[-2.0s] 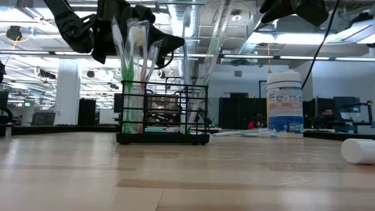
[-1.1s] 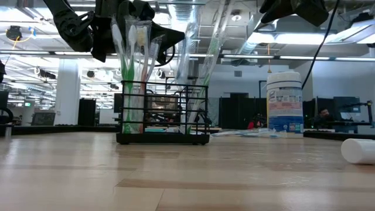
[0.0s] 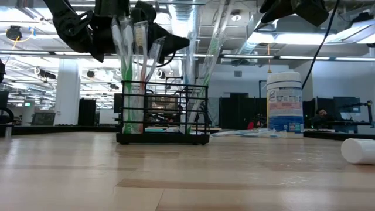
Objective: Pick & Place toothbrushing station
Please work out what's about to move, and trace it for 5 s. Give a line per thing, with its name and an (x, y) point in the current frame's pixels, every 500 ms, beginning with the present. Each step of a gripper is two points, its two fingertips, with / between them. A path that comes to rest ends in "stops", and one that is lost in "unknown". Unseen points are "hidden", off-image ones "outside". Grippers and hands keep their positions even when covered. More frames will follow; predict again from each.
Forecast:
wrapped light blue toothbrush: (189, 62) (192, 80) (192, 83) (193, 82) (196, 83) stops
robot's left gripper: (190, 42)/(190, 42) (191, 44)/(191, 44) (191, 48)/(191, 48) (192, 45)/(192, 45) (192, 45)/(192, 44) (192, 45)/(191, 42) (189, 34)/(189, 32) (183, 49)/(184, 48) (177, 48)/(177, 47) (174, 49)/(174, 48) (174, 50)/(174, 49)
robot's right gripper: (262, 21)/(261, 13) (261, 22)/(260, 14) (261, 25)/(260, 17) (261, 25)/(260, 17) (261, 25)/(260, 17) (262, 26)/(261, 18) (263, 31)/(262, 23) (277, 48)/(277, 41) (281, 55)/(282, 49) (247, 69)/(247, 65) (223, 59)/(225, 58)

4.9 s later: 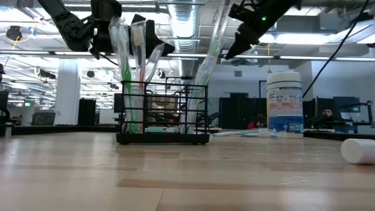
robot's right gripper: (226, 59)/(227, 58) (206, 68)/(207, 68) (196, 79)/(197, 81) (196, 87)/(197, 90) (191, 107)/(192, 110) (185, 113)/(186, 115) (182, 114)/(183, 116) (185, 114)/(186, 116) (198, 123)/(198, 125) (206, 125)/(206, 128) (206, 127)/(206, 129)

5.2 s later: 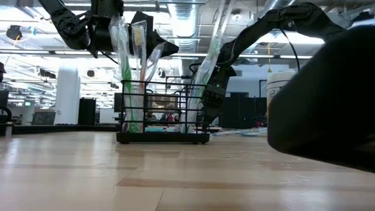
robot's left gripper: (178, 50)/(179, 49) (178, 49)/(179, 48) (178, 48)/(179, 46) (175, 52)/(176, 51) (164, 69)/(165, 68) (167, 78)/(167, 78) (177, 105)/(178, 105) (181, 117)/(181, 117) (178, 124)/(178, 124) (179, 124)/(177, 126) (179, 127)/(178, 130)
robot's right gripper: (204, 126)/(203, 129) (206, 128)/(205, 130) (202, 127)/(202, 129) (204, 90)/(203, 95) (212, 73)/(210, 79) (217, 69)/(214, 76) (218, 68)/(214, 75) (217, 66)/(212, 73) stops

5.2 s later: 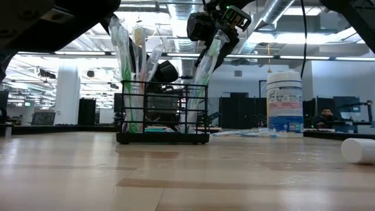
wrapped light blue toothbrush: (199, 84) (199, 84) (199, 84) (195, 88) (189, 93) stops
wrapped blue and white toothbrush: (178, 130) (178, 130) (178, 128) (179, 108) (180, 84) (178, 82) (178, 80) (178, 73) (180, 63) (182, 60) (182, 58)
robot's left gripper: (178, 128)/(177, 130) (174, 130)/(174, 131) (175, 129)/(175, 129) (176, 109)/(176, 109) (173, 78)/(173, 78) (172, 75)/(172, 75) (170, 73)/(170, 73) (172, 68)/(172, 68) (176, 57)/(176, 57) (179, 53)/(179, 53) (180, 51)/(180, 51)
robot's right gripper: (217, 62)/(212, 70) (218, 62)/(213, 69) (217, 62)/(212, 70) (217, 62)/(212, 70) (198, 65)/(196, 72) (189, 64)/(188, 69) (191, 66)/(190, 70) (190, 61)/(189, 66) (187, 55)/(186, 60) (184, 57)/(182, 64) (181, 60)/(181, 61)

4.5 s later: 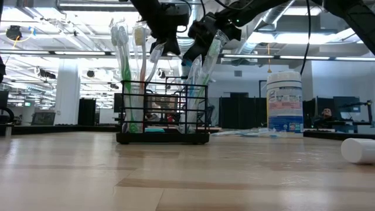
wrapped blue and white toothbrush: (182, 60) (182, 58) (183, 57) (188, 49) (202, 38) (219, 24) (227, 17) (221, 19) (213, 30) (206, 36) (202, 41)
robot's left gripper: (179, 53)/(179, 53) (180, 51)/(180, 51) (179, 47)/(179, 47) (171, 27)/(171, 27) (168, 19)/(168, 19) (168, 19)/(169, 19) (168, 19)/(169, 19) (168, 20)/(168, 20) (168, 19)/(168, 20) (171, 18)/(171, 18) (171, 18)/(171, 18)
robot's right gripper: (184, 57)/(182, 64) (181, 60)/(181, 61) (182, 61)/(182, 61) (185, 59)/(185, 59) (193, 26)/(193, 27) (213, 15)/(213, 15) (230, 2)/(230, 3) (216, 10)/(215, 10) (209, 21)/(209, 22) (201, 24)/(201, 25) (199, 29)/(199, 29)

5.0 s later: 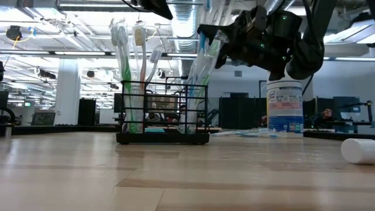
wrapped light blue toothbrush: (190, 93) (184, 93) (184, 97) (185, 100) (184, 102) stops
wrapped blue and white toothbrush: (202, 41) (192, 61) (190, 64) (191, 66) (194, 72) (191, 84) (187, 86) stops
robot's right gripper: (199, 29)/(199, 29) (188, 49)/(187, 50) (184, 54)/(184, 55) (187, 53)/(185, 56) (190, 53)/(187, 57) (195, 51)/(189, 60) (202, 40)/(197, 46) (204, 64)/(200, 69) (205, 67)/(201, 72) (201, 73)/(198, 78) (201, 77)/(198, 81)

